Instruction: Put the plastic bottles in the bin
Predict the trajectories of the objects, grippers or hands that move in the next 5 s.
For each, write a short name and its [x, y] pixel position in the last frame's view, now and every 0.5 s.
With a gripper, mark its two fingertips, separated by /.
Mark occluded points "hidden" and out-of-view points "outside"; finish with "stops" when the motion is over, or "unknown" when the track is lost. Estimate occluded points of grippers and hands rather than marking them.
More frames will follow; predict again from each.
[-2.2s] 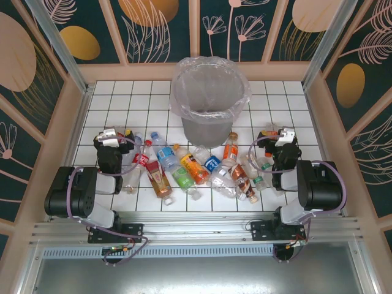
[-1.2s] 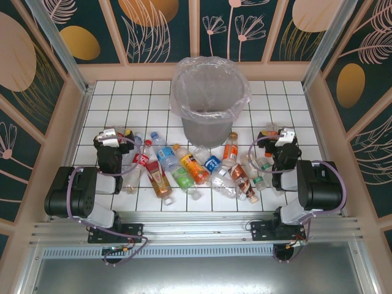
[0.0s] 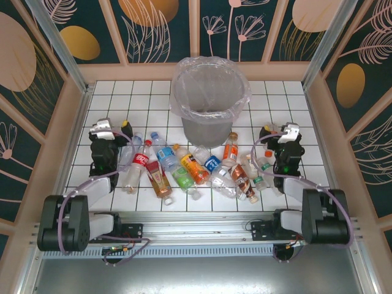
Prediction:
brown-label coffee bottle: [243, 182] [243, 182] [243, 182] [243, 182] [243, 182] [243, 182] [242, 182] [242, 183] [241, 181] [241, 177] [245, 167]
robot's left gripper: [101, 126]/[124, 122] [121, 119]/[141, 115] [141, 123]/[155, 123] [148, 137]/[158, 140] [154, 147]/[161, 156] [156, 148]/[161, 159] [159, 150]/[164, 161] [160, 150]/[165, 160] [160, 149]/[165, 158] [159, 145]/[165, 155] [160, 132]/[167, 141]
robot's right gripper: [267, 126]/[289, 129] [264, 126]/[284, 133] [256, 139]/[274, 145] [240, 154]/[253, 157] [232, 169]/[247, 170] [233, 172]/[248, 172] [231, 174]/[247, 173] [230, 173]/[245, 172] [231, 172]/[244, 171] [231, 166]/[244, 165] [234, 158]/[248, 157]

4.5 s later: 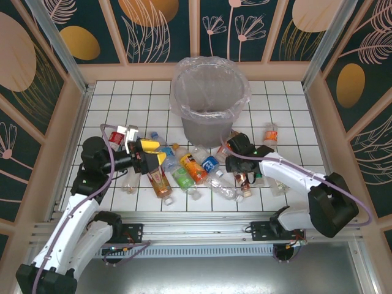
brown-label coffee bottle: [241, 176] [246, 166] [251, 151] [245, 113] [234, 86] [224, 85] [214, 90] [211, 95] [208, 100] [204, 102] hidden
robot's left gripper: [159, 144]/[165, 154] [160, 130]/[167, 140] [172, 115]/[181, 130] [174, 114]/[184, 132] [172, 119]/[183, 136] [169, 119]/[182, 135] stops
robot's right gripper: [231, 165]/[244, 164] [234, 156]/[248, 156] [244, 135]/[258, 136] [237, 95]/[253, 96] [222, 70]/[237, 69] [211, 66]/[225, 64] [202, 78]/[215, 75] [200, 86]/[212, 84] [199, 92]/[211, 90] [198, 89]/[211, 87] [200, 82]/[214, 79]

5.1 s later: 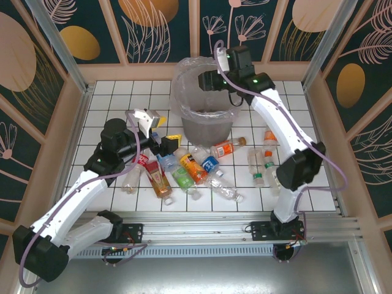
orange-label bottle with gold cap: [227, 148] [227, 148] [227, 148] [227, 148] [227, 148] [227, 148] [231, 146] [237, 141] [249, 128] [252, 112] [231, 99]
robot's left gripper: [166, 120]/[181, 135] [170, 122]/[182, 140] [163, 136]/[174, 154] [163, 138]/[173, 156] [163, 139]/[173, 156] [163, 139]/[174, 156] [163, 139]/[174, 155] [163, 138]/[174, 155] [166, 141]/[175, 159] [164, 139]/[173, 157] [159, 135]/[171, 153]
robot's right gripper: [201, 80]/[216, 77] [222, 101]/[238, 99] [232, 144]/[246, 147] [233, 146]/[244, 156] [227, 142]/[237, 155] [225, 142]/[233, 154] [227, 139]/[233, 150] [235, 138]/[241, 146] [250, 126]/[258, 133] [257, 101]/[268, 106] [224, 76]/[237, 74]

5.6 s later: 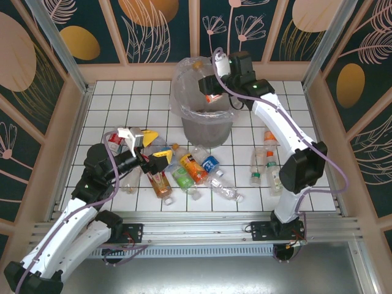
orange-label bottle with gold cap: [207, 84] [205, 92] [202, 101] hidden hidden hidden hidden hidden hidden hidden hidden
robot's left gripper: [158, 134]/[171, 151] [159, 134]/[172, 150] [160, 135]/[173, 150] [160, 135]/[173, 150] [160, 135]/[173, 151] [163, 138]/[174, 155] [164, 140]/[174, 158] [167, 142]/[175, 161] stops
robot's right gripper: [201, 83]/[212, 79] [198, 94]/[208, 91] [195, 100]/[205, 97] [193, 102]/[206, 98] [194, 94]/[209, 89] [205, 83]/[221, 77] [226, 95]/[244, 90] [233, 130]/[251, 129] [227, 157]/[243, 155] [222, 168]/[238, 165] [216, 182]/[232, 178]

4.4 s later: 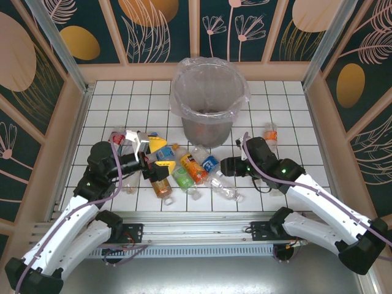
clear bottle with white cap: [224, 189] [224, 189] [224, 189] [223, 191] [222, 192] [221, 191] [227, 185] [240, 171] [251, 140] [242, 96] [220, 72]
robot's left gripper: [167, 143]/[175, 162] [166, 143]/[174, 162] [166, 143]/[174, 162] [166, 143]/[174, 162] [166, 143]/[174, 162] [166, 143]/[174, 162] [165, 143]/[174, 162] [165, 143]/[174, 162] [164, 142]/[173, 161] [160, 138]/[171, 156] [161, 138]/[173, 156]
robot's right gripper: [223, 165]/[240, 162] [217, 178]/[233, 174] [215, 186]/[231, 181] [214, 192]/[229, 185] [212, 194]/[227, 186] [213, 193]/[227, 186] [213, 187]/[226, 181] [229, 166]/[243, 164] [244, 139]/[259, 141] [237, 93]/[252, 93] [212, 72]/[226, 68]

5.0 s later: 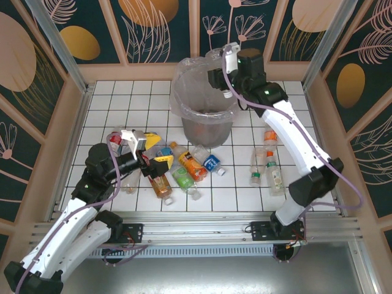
clear bottle with white cap: [220, 72] [215, 85] [213, 96] hidden hidden hidden hidden hidden hidden hidden hidden
robot's left gripper: [161, 138]/[173, 156] [162, 139]/[173, 156] [162, 139]/[174, 156] [163, 139]/[174, 156] [163, 139]/[174, 156] [162, 139]/[174, 156] [161, 140]/[173, 158] [167, 145]/[174, 165] [170, 145]/[176, 164] [180, 152]/[185, 171] [189, 164]/[192, 183]
robot's right gripper: [212, 72]/[226, 68] [208, 84]/[220, 78] [207, 96]/[218, 91] [209, 103]/[221, 97] [208, 102]/[222, 95] [207, 98]/[222, 90] [210, 93]/[227, 87] [241, 108]/[259, 109] [257, 141]/[272, 147] [254, 149]/[267, 155] [252, 152]/[265, 158]

